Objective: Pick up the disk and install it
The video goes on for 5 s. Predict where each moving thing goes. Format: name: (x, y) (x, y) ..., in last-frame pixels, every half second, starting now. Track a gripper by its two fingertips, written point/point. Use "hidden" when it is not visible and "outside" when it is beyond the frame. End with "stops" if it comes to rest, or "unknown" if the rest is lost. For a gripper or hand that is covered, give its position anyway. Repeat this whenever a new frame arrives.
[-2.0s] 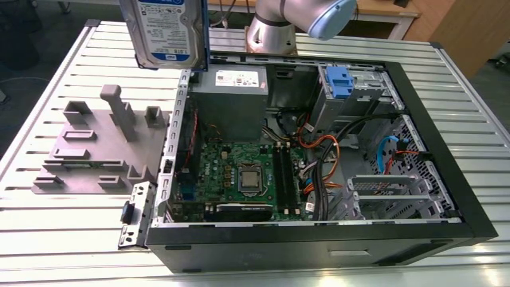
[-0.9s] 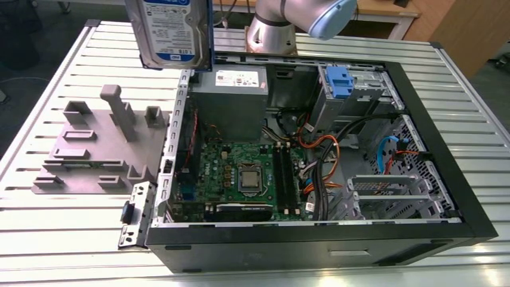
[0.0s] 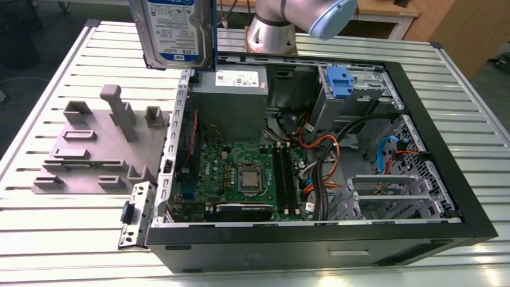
hard disk in blue caddy: (173, 18) (175, 18) (177, 18) (179, 19) (181, 19) (182, 19) (183, 19) (185, 19) stops

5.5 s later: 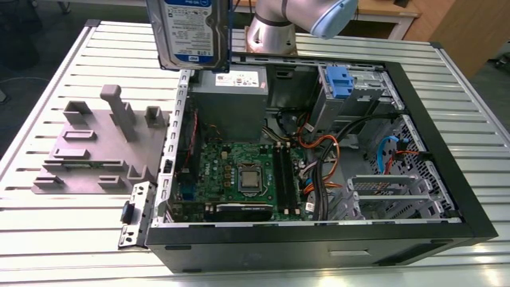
hard disk in blue caddy: (189, 20) (189, 21) (188, 23) (189, 25) (194, 25) (196, 26) (199, 26) (201, 27) (203, 27) (206, 27) (211, 27)
gripper: outside outside outside/(159, 1) outside/(159, 2) outside/(164, 3) outside/(169, 3) outside/(170, 3) outside/(173, 4) outside/(174, 4) outside/(176, 5) outside/(182, 5)

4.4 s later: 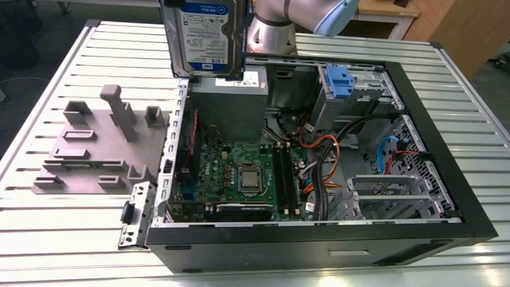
hard disk in blue caddy: (205, 27) (210, 27) (215, 28) (217, 28) (219, 28) (221, 28) (223, 28) (225, 28) (227, 29) (229, 29) (231, 29)
gripper: outside/(175, 5) outside/(180, 5) outside/(187, 6) outside/(189, 6) outside/(190, 6) outside/(192, 6) outside/(195, 6) outside/(197, 6) outside/(200, 7) stops

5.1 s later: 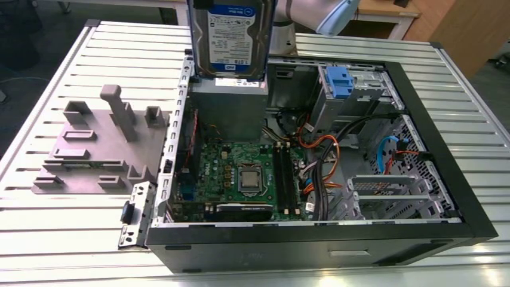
hard disk in blue caddy: (232, 29) (233, 29) (234, 29) (235, 30) (236, 31) (236, 33) (237, 34) (238, 35) (240, 35) (241, 35) (244, 36)
gripper: outside/(204, 7) outside/(205, 7) outside/(207, 7) outside/(207, 8) outside/(208, 10) (210, 2)/(208, 13) (211, 3)/(209, 14) (215, 3)/(213, 14) stops

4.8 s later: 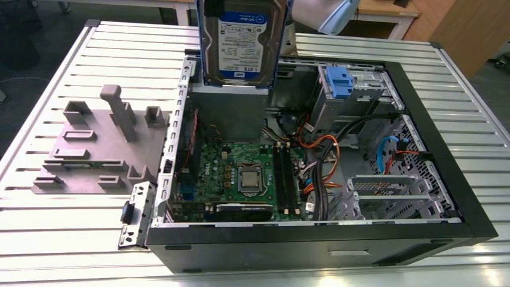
hard disk in blue caddy: (242, 35) (246, 38) (251, 42) (255, 45) (259, 48) (263, 50) (268, 52) (272, 54) (277, 57) stops
gripper: (216, 3)/(214, 14) (222, 4)/(220, 15) (224, 7)/(223, 19) (226, 14)/(225, 26) (233, 19)/(232, 31) (239, 22)/(238, 35) (245, 25)/(244, 38) (249, 26)/(249, 39) stops

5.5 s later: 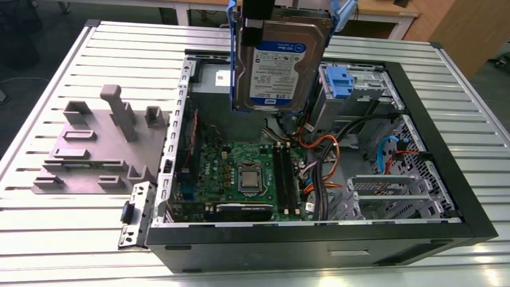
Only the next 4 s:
hard disk in blue caddy: (278, 60) (278, 60) (279, 61) (279, 61) (279, 62) (279, 64) (280, 68) (281, 72) (283, 76)
gripper: (250, 30)/(250, 44) (250, 31)/(250, 45) (250, 31)/(250, 45) (250, 31)/(250, 45) (250, 32)/(250, 46) (251, 35)/(250, 48) (251, 38)/(251, 52) (251, 42)/(251, 56) (251, 45)/(251, 60)

